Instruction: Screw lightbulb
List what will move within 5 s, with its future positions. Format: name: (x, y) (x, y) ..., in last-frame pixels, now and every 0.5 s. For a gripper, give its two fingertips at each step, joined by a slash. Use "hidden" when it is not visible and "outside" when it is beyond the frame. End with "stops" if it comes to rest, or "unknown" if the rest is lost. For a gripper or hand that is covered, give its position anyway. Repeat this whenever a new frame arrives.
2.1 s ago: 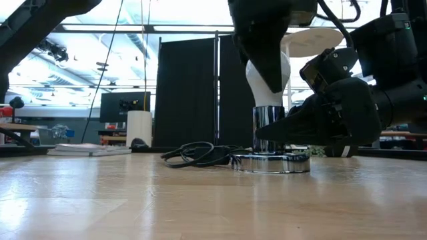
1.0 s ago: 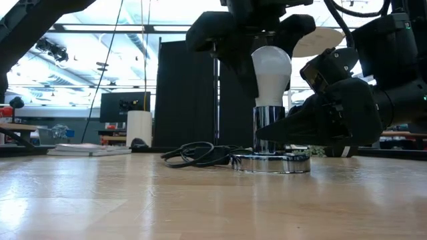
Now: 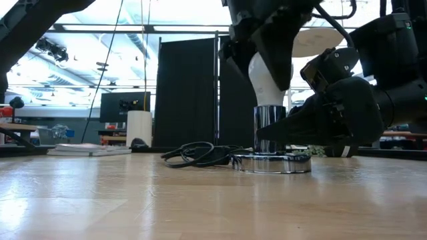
robot's left gripper: (265, 95)/(288, 88) (278, 91)/(280, 91) (290, 88)/(255, 98) (284, 90)/(262, 96) (278, 93)/(282, 88) (267, 96)/(295, 84) (279, 93)/(278, 89) (282, 91)/(258, 97) (269, 94)/(267, 94) (262, 97)/(286, 89) (274, 94)/(274, 93)

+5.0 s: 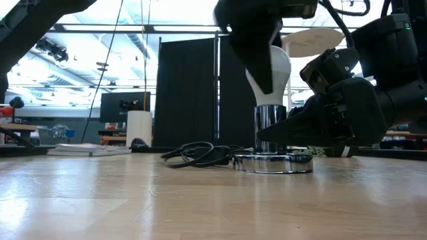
robot's left gripper: (274, 94)/(274, 93) (288, 88)/(258, 98) (278, 92)/(271, 93) (266, 96)/(293, 86) (272, 95)/(280, 90) (281, 92)/(252, 99) (287, 88)/(267, 94) (278, 92)/(283, 88) (266, 95)/(294, 84) (279, 89)/(280, 89) (287, 86)/(269, 94)

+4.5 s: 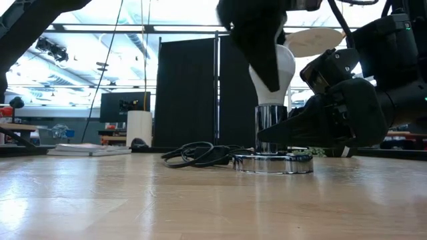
robot's left gripper: (279, 89)/(280, 89) (287, 86)/(269, 94) (281, 88)/(273, 93) (273, 87)/(274, 91) (265, 89)/(272, 90) (266, 88)/(273, 89) (273, 93)/(266, 97) (285, 89)/(269, 96) (274, 91)/(261, 97) (264, 95)/(283, 91) (280, 89)/(304, 80)

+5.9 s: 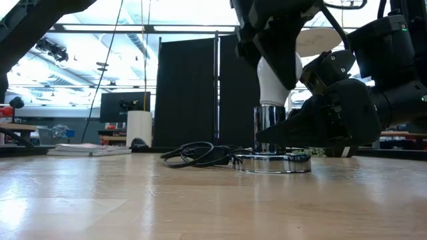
white light bulb: (278, 76) (273, 75) (270, 70) (262, 60) (231, 55) (229, 46) (236, 33) (202, 84) (139, 101) (121, 114) (113, 127)
robot's left gripper: (277, 92)/(292, 89) (279, 89)/(290, 89) (270, 88)/(280, 88) (269, 67)/(279, 65) (228, 60)/(231, 64) (225, 57)/(228, 63) (241, 43)/(248, 46) (213, 82)/(212, 99) (152, 97)/(150, 113) (130, 113)/(136, 125) (125, 126)/(137, 137)

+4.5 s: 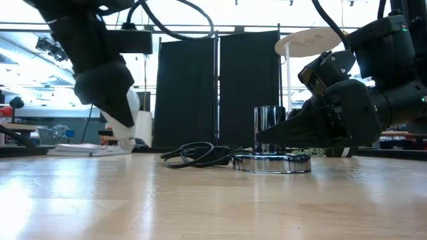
white light bulb: (121, 114) (113, 127) (106, 135) (99, 141) (102, 144) (111, 144) (114, 144) (107, 144) (100, 144) stops
robot's left gripper: (130, 113)/(136, 125) (125, 126)/(137, 137) (107, 139)/(118, 151) (106, 133)/(114, 148) (151, 87)/(165, 94) (186, 37)/(202, 28) (152, 45)/(158, 34) (124, 68)/(120, 62) (89, 30)/(88, 30) (42, 19)/(42, 19) (57, 13)/(54, 12)
robot's right gripper: (262, 144)/(258, 145) (262, 145)/(259, 145) (262, 145)/(258, 145) (261, 142)/(257, 142) (268, 125)/(263, 130) (322, 59)/(301, 82) (345, 72)/(313, 94) (344, 86)/(316, 109) stops

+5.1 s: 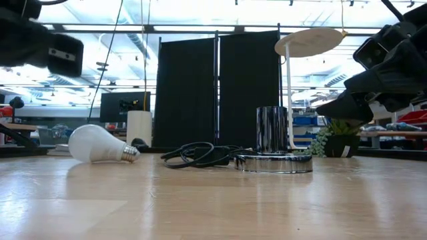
white light bulb: (100, 144) (107, 144) (115, 145) (112, 145) (104, 144) (100, 144) (100, 144) (104, 144) (107, 144) (109, 144) (111, 145)
robot's left gripper: (56, 29)/(53, 28) (45, 80)/(42, 79) (76, 33)/(74, 32) (78, 8)/(77, 6) stops
robot's right gripper: (343, 84)/(316, 109) (343, 84)/(316, 108) (343, 83)/(315, 107) (344, 67)/(315, 95) outside/(322, 21) outside (406, 2)/(352, 37) (405, 18)/(352, 48) stops

